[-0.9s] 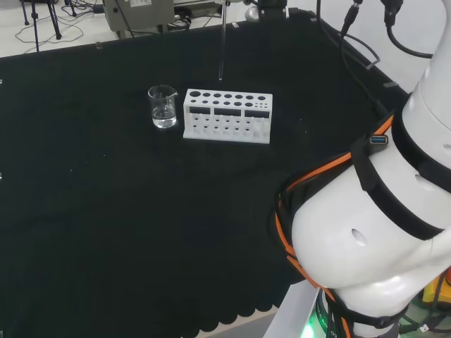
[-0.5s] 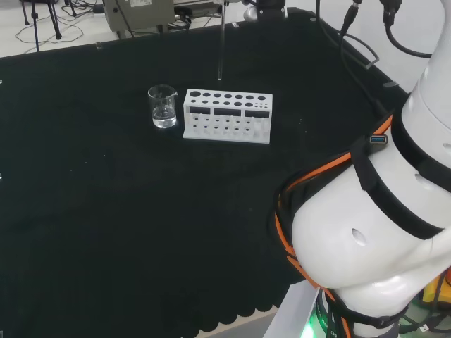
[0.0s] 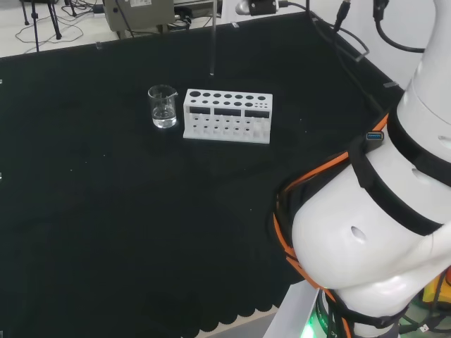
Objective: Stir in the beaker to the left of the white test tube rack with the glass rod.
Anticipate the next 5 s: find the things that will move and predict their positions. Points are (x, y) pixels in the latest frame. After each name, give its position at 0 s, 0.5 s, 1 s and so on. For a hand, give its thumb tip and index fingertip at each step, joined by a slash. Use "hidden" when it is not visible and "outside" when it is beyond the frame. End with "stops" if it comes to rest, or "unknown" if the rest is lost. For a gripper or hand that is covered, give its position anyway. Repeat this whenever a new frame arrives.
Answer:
glass rod: (214, 26) (190, 22) (169, 24) (160, 36) (160, 48) (160, 60) (162, 67) (165, 70) (157, 72) (157, 70) (168, 66)
five-fingered robot hand: outside outside outside outside outside (155, 27)/(150, 25) (158, 34)/(153, 32) (162, 38)/(156, 35) (152, 39)/(147, 37) (152, 38)/(146, 35) (165, 33)/(160, 31)

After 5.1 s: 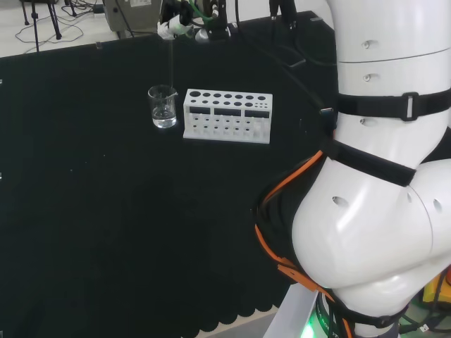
glass rod: (171, 65) (152, 68) (149, 67) (164, 64) (164, 68) (158, 70) (164, 68) (165, 70) (157, 72) (160, 70) (166, 68)
five-fingered robot hand: (168, 32)/(163, 30) (147, 36)/(142, 33) (142, 35)/(136, 32) (159, 32)/(154, 29) (159, 36)/(153, 34) (152, 37)/(146, 35) (158, 36)/(152, 33) (160, 38)/(155, 35) (151, 40)/(145, 37) (154, 37)/(148, 34) (161, 36)/(155, 33)

